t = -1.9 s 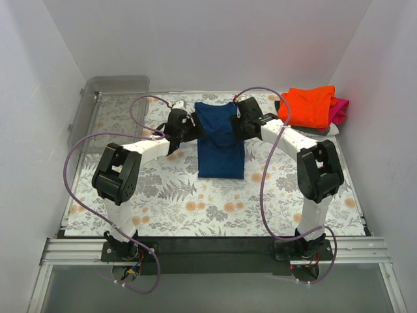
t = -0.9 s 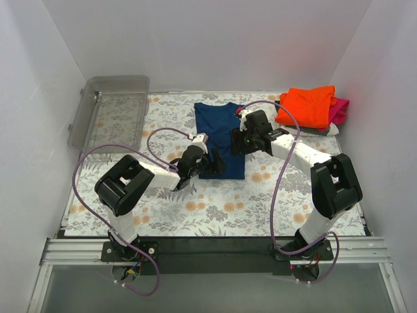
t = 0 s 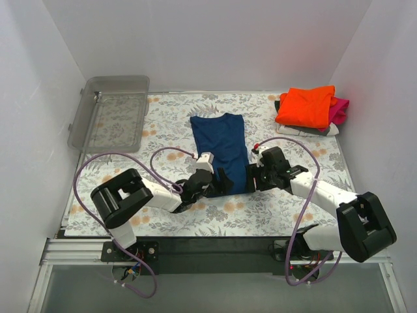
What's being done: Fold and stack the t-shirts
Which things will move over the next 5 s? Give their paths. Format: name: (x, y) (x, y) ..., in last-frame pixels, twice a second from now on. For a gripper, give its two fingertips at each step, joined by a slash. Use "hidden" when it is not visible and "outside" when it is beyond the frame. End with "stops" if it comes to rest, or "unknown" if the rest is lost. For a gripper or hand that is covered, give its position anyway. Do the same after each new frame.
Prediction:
navy blue t-shirt: (222, 155) (218, 165) (218, 165) (218, 165) (218, 165) (218, 165) (219, 168) (222, 183) (221, 189) (218, 184) (218, 178)
robot's left gripper: (220, 185)/(231, 186) (211, 193)/(228, 194) (192, 199)/(211, 198) (188, 205)/(205, 202) (194, 206)/(202, 205) (198, 206)/(199, 206) (201, 209)/(201, 209) (205, 228)/(205, 228) (211, 227)/(211, 227) (213, 213)/(213, 213) (208, 188)/(208, 188)
robot's right gripper: (246, 188)/(256, 186) (241, 192)/(251, 190) (239, 196)/(249, 195) (236, 202)/(246, 201) (234, 203)/(241, 203) (237, 204)/(238, 204) (239, 206)/(239, 206) (246, 223)/(246, 223) (243, 222)/(243, 222) (239, 202)/(239, 202) (240, 177)/(240, 177)

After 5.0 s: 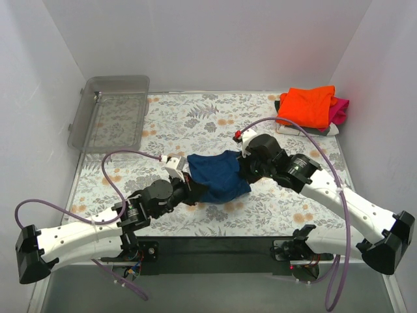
navy blue t-shirt: (218, 177) (220, 175) (220, 165) (219, 163) (218, 161) (218, 160) (218, 160) (218, 160) (218, 160) (217, 160) (219, 154)
robot's left gripper: (208, 185)/(208, 185) (199, 162)/(199, 162) (196, 151)/(196, 151) (192, 147)/(192, 147) (193, 148)/(193, 148) (180, 129)/(195, 125) (189, 153)/(205, 150) (185, 164)/(201, 161) (193, 158)/(207, 156) (195, 158)/(209, 156) (192, 158)/(206, 157)
robot's right gripper: (239, 174)/(239, 174) (241, 154)/(241, 154) (239, 141)/(239, 141) (232, 132)/(232, 132) (229, 132)/(229, 132) (231, 116)/(245, 112) (241, 143)/(254, 141) (238, 151)/(249, 151) (232, 153)/(240, 153) (218, 157)/(222, 157) (222, 153)/(222, 153)

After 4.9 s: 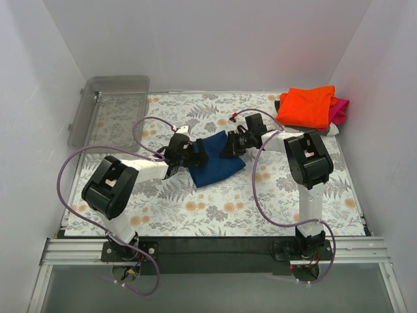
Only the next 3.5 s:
navy blue t-shirt: (216, 160) (232, 131) (270, 115) (291, 104) (301, 99) (302, 103) (301, 111) (300, 112)
robot's left gripper: (193, 159)/(208, 158) (185, 155)/(201, 154) (178, 166)/(194, 164) (177, 167)/(193, 165) (177, 167)/(194, 165) (177, 168)/(193, 166) (178, 169)/(194, 167) (177, 166)/(194, 164)
robot's right gripper: (221, 156)/(222, 156) (239, 125)/(239, 125) (271, 97)/(272, 97) (298, 90)/(299, 90) (312, 88)/(312, 88) (316, 90)/(317, 90) (311, 87)/(332, 91) (298, 95)/(322, 98)

